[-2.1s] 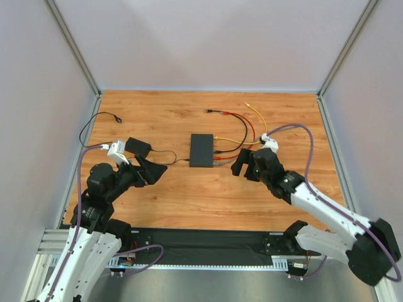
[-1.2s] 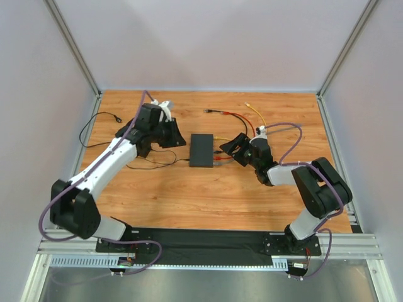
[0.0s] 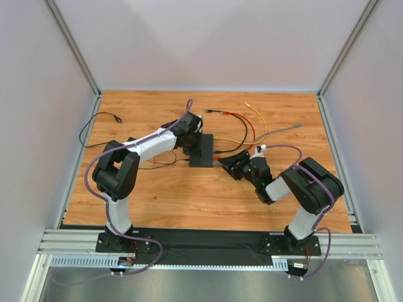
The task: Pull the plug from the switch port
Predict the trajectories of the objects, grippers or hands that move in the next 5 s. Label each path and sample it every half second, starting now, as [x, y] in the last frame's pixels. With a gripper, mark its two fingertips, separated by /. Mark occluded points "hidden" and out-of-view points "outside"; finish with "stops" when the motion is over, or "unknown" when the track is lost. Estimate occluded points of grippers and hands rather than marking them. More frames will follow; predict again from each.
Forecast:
grey ethernet cable: [258, 140] [258, 140] [258, 140] [258, 140] [258, 140] [258, 140] [258, 140] [258, 139] [258, 138] [256, 132] [255, 135]
robot's left gripper: [201, 156]/[201, 156] [200, 157]/[200, 157] [199, 157]/[199, 157] [200, 157]/[200, 157] [200, 158]/[200, 158] [199, 160]/[199, 160] [199, 160]/[199, 160] [199, 160]/[199, 160] [199, 159]/[199, 159] [195, 161]/[195, 161] [182, 161]/[184, 161]
robot's right gripper: [219, 159]/[222, 165] [217, 164]/[221, 170] [216, 163]/[219, 169] [216, 163]/[218, 168] [216, 162]/[217, 167] [215, 162]/[217, 166] [215, 163]/[216, 165] [216, 163]/[216, 164] [221, 165]/[221, 166] [247, 159]/[247, 160] [294, 162]/[294, 162]

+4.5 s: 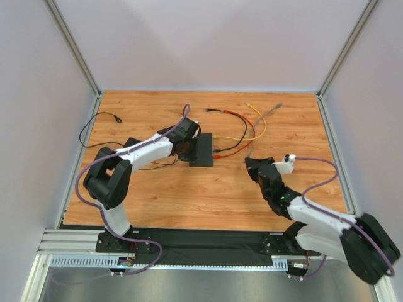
grey ethernet cable: [256, 132] [255, 135] [255, 138] [254, 140] [254, 140] [254, 140] [255, 140] [259, 139] [262, 139] stops
robot's left gripper: [195, 161]/[195, 161] [182, 161]/[184, 161] [179, 182]/[181, 183] [183, 185]/[186, 185] [175, 186]/[178, 186] [161, 178]/[167, 178] [177, 162]/[182, 162] [202, 130]/[203, 130] [206, 134]/[206, 134] [203, 144]/[203, 144] [202, 147]/[202, 147]
robot's right gripper: [247, 159]/[247, 160] [294, 163]/[294, 163] [268, 158]/[279, 164] [263, 160]/[273, 164] [261, 162]/[270, 166] [258, 161]/[266, 164] [261, 161]/[265, 162] [269, 160]/[269, 160] [272, 159]/[279, 162] [240, 146]/[251, 150] [224, 156]/[227, 158]

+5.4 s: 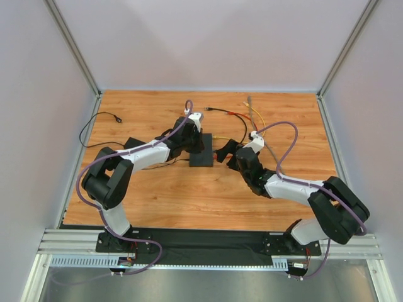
robot's right gripper: [218, 151]/[235, 158] [220, 155]/[233, 163] [222, 159]/[225, 162] [217, 159]/[221, 162] [215, 158]/[220, 162] [215, 156]/[218, 161] [214, 156]/[218, 161] [214, 155]/[217, 160] [216, 155]/[217, 159] [215, 154]/[216, 158] [215, 155]/[215, 156]

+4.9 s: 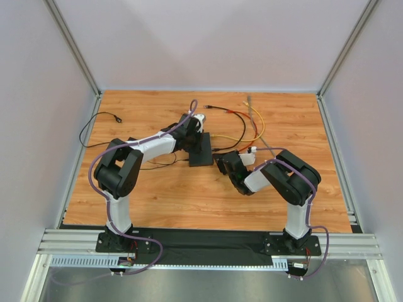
black network switch: [200, 150] [201, 149] [207, 150] stops
red ethernet cable: [240, 134] [240, 133] [243, 133] [245, 132] [248, 133] [265, 134] [267, 135] stops
robot's right gripper: [215, 155]/[216, 157] [218, 155]/[218, 155] [224, 155]/[224, 155] [228, 153]/[228, 153] [239, 158]/[239, 158] [271, 157]/[271, 157] [280, 163]/[285, 169] [238, 133]/[245, 139] [227, 142]/[234, 147] stops

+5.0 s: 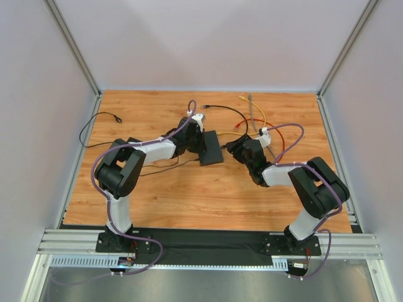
robot's left gripper: [206, 149]/[206, 149] [206, 148]/[206, 148] [206, 149]/[206, 149] [206, 148]/[206, 148] [206, 148]/[206, 148] [206, 148]/[206, 148] [203, 148]/[203, 148] [203, 147]/[203, 147] [203, 147]/[203, 147] [204, 148]/[204, 148] [216, 148]/[216, 148]
robot's right gripper: [228, 144]/[234, 149] [226, 149]/[231, 153] [221, 145]/[225, 150] stops

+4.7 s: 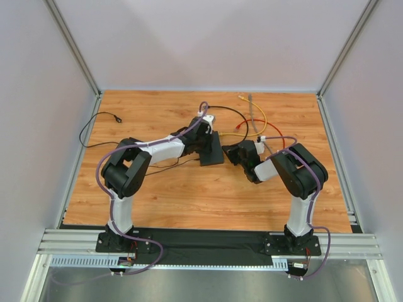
black ethernet cable: [232, 125] [232, 125] [232, 125] [236, 126] [257, 129] [280, 133] stops
robot's left gripper: [211, 150]/[211, 150] [215, 146]/[215, 146] [214, 144]/[214, 144] [214, 144]/[214, 144] [214, 144]/[214, 144] [213, 144]/[213, 144] [209, 148]/[209, 148] [206, 143]/[206, 143] [211, 131]/[211, 131] [209, 136]/[209, 136] [210, 138]/[210, 138]
robot's right gripper: [224, 148]/[224, 148] [225, 148]/[225, 148] [225, 148]/[225, 148] [233, 147]/[233, 147] [256, 147]/[256, 147] [279, 157]/[279, 158] [270, 147]/[279, 157] [229, 121]/[237, 127] [222, 127]/[228, 133] [222, 129]/[227, 135] [223, 134]/[227, 139]

